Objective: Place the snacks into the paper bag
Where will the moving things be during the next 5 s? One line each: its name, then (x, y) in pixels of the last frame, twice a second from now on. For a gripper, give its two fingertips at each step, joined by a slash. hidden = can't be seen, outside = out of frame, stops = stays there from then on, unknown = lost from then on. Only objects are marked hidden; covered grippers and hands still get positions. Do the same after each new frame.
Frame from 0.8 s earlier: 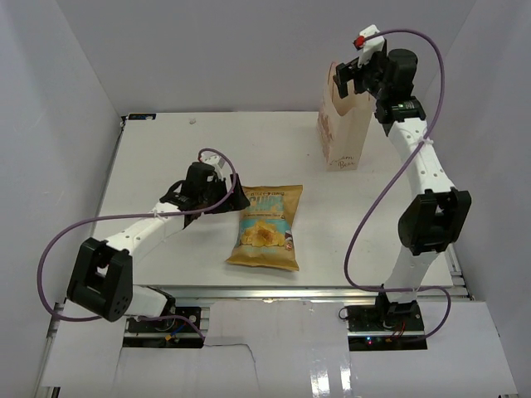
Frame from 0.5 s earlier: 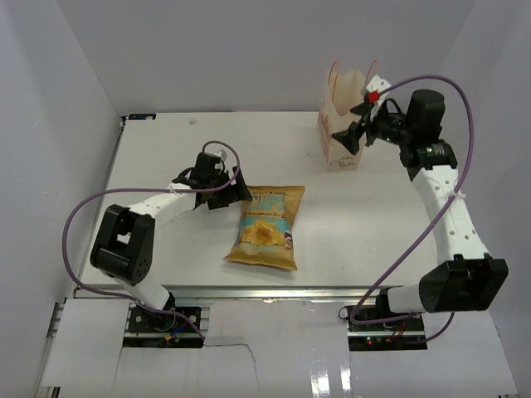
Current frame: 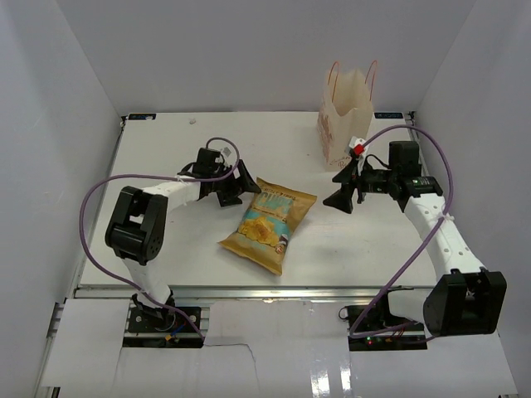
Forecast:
tan and teal chips bag: (267, 226) (267, 226) (268, 225) (264, 218) (262, 214) (272, 207) (302, 112) (366, 35) (374, 49) (362, 70) (349, 98)
robot's left gripper: (242, 201)/(260, 190) (249, 193)/(263, 180) (266, 192)/(268, 190) (269, 183)/(269, 183) (269, 176)/(269, 176) (266, 169)/(272, 164) (217, 113)/(236, 114) (205, 166)/(225, 162) (202, 170)/(223, 167) stops
robot's right gripper: (322, 201)/(331, 180) (313, 220)/(320, 201) (312, 222)/(320, 204) (310, 209)/(323, 200) (295, 212)/(305, 204) (295, 207)/(296, 207) (320, 132)/(320, 131) (390, 37)/(391, 36) (383, 75)/(383, 74) (381, 83)/(383, 82) (370, 87)/(400, 65)

